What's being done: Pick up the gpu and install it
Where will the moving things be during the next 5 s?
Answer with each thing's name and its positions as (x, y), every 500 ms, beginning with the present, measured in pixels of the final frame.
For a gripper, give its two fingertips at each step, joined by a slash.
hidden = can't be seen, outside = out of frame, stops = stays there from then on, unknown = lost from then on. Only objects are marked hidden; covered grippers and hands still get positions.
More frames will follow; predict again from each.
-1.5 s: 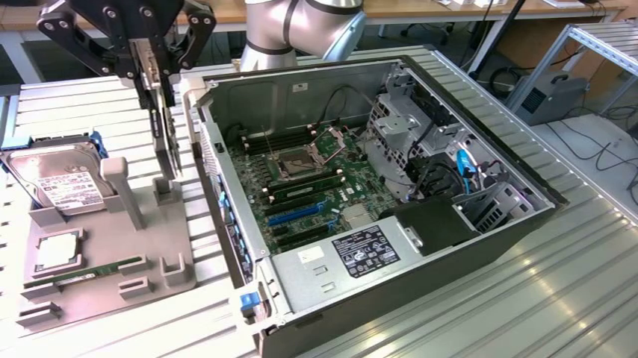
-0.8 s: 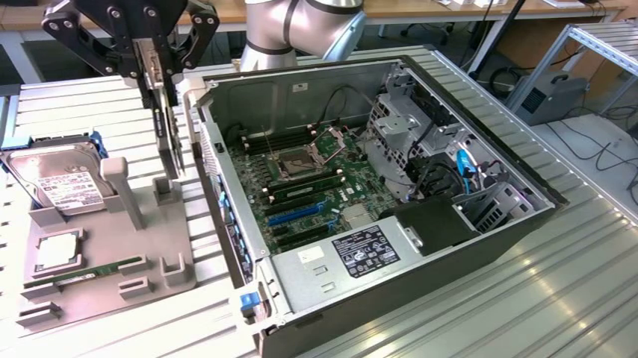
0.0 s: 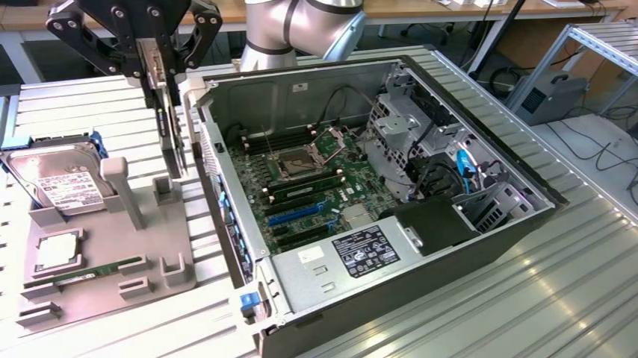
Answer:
graphics card: (166, 116) (168, 116) (170, 116) (171, 116) (172, 115) (175, 115) (179, 114) (182, 113) (186, 113) (190, 113) (193, 112)
gripper: (174, 100)/(156, 102) (176, 100)/(157, 102) (177, 99)/(159, 101) (178, 99)/(160, 101) (179, 99)/(161, 101) (181, 99)/(163, 101) (184, 98)/(167, 100) (188, 98)/(170, 100) (192, 97)/(174, 99) (195, 97)/(178, 99) (198, 97)/(180, 98)

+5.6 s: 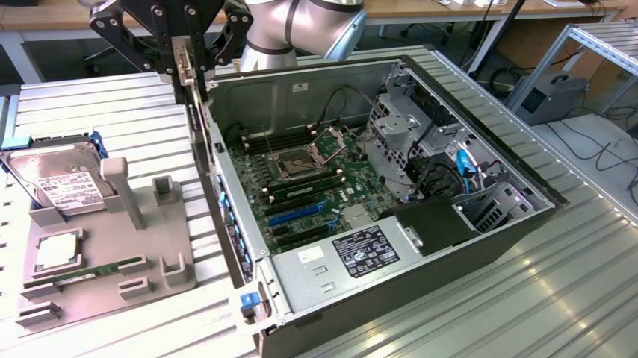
graphics card: (197, 111) (200, 111) (203, 111) (206, 111) (209, 110) (213, 110) (216, 109) (219, 109) (223, 109) (226, 109) (230, 109)
gripper: (202, 96)/(184, 98) (204, 96)/(187, 98) (207, 95)/(190, 97) (211, 95)/(194, 97) (214, 94)/(197, 96) (217, 94)/(200, 96) (220, 94)/(203, 96) (222, 94)/(206, 95) (226, 93)/(209, 95) (228, 93)/(212, 95) (231, 92)/(215, 94)

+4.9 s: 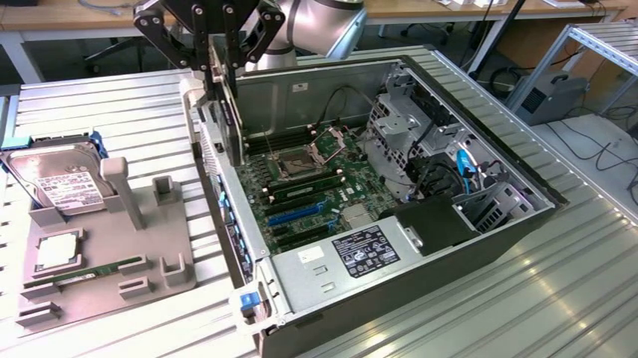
graphics card: (229, 109) (233, 109) (236, 110) (239, 111) (243, 111) (245, 112) (248, 113) (251, 113) (254, 114) (257, 115) (259, 115)
gripper: (231, 93)/(214, 94) (234, 92)/(218, 94) (238, 92)/(222, 94) (241, 93)/(225, 94) (245, 93)/(229, 95) (247, 93)/(231, 95) (250, 94)/(234, 95) (253, 94)/(237, 96) (256, 94)/(240, 96) (258, 94)/(243, 96) (261, 94)/(246, 96)

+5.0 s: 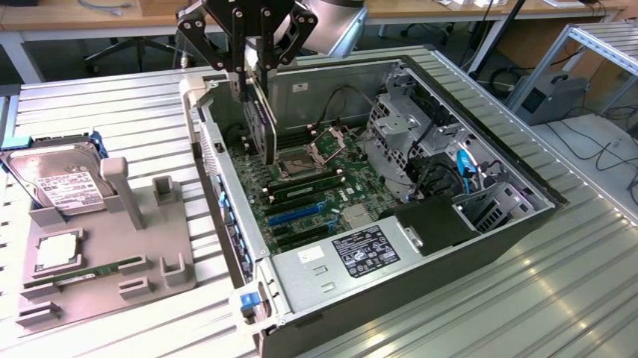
graphics card: (259, 115) (265, 116) (270, 116) (273, 117) (277, 117) (278, 119) (280, 120) (281, 122) (282, 124) stops
gripper: (261, 94)/(246, 96) (265, 94)/(250, 96) (270, 94)/(255, 96) (273, 95)/(258, 97) (276, 95)/(261, 97) (279, 96)/(264, 98) (281, 98)/(266, 100) (282, 101)/(268, 103) (283, 103)/(269, 105) stops

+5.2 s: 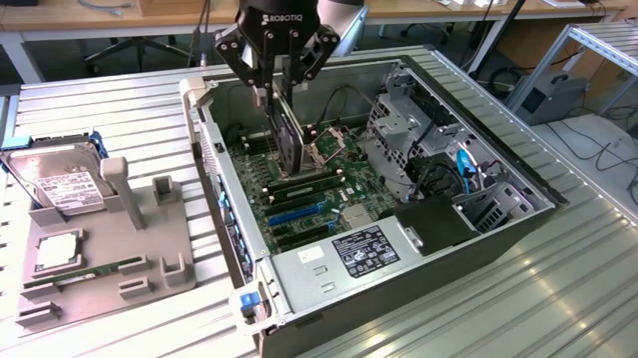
graphics card: (285, 129) (286, 131) (287, 132) (288, 133) (290, 134) (292, 134) (297, 134) (301, 134) (306, 134) (311, 134) (315, 135)
gripper: (285, 108)/(271, 110) (286, 110)/(272, 112) (287, 111)/(273, 113) (288, 113)/(274, 115) (289, 114)/(276, 116) (293, 114)/(279, 116) (297, 114)/(284, 116) (302, 115)/(288, 117) (306, 115)/(293, 117) (310, 115)/(297, 117) (315, 116)/(302, 118)

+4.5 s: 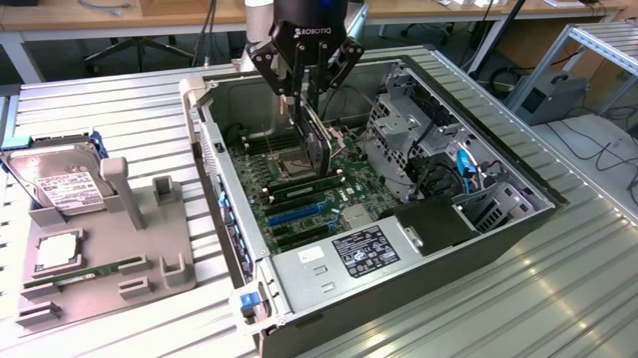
graphics card: (311, 134) (315, 135) (319, 135) (323, 136) (326, 137) (329, 138) (333, 139) (335, 139) (338, 138) (340, 137) (343, 136)
gripper: (310, 115)/(297, 117) (315, 116)/(302, 118) (318, 116)/(305, 118) (321, 117)/(308, 119) (324, 119)/(312, 121) (328, 120)/(315, 122) (332, 122)/(320, 124) (334, 121)/(322, 123) (334, 120)/(322, 122) (336, 118)/(324, 120) (341, 118)/(330, 120)

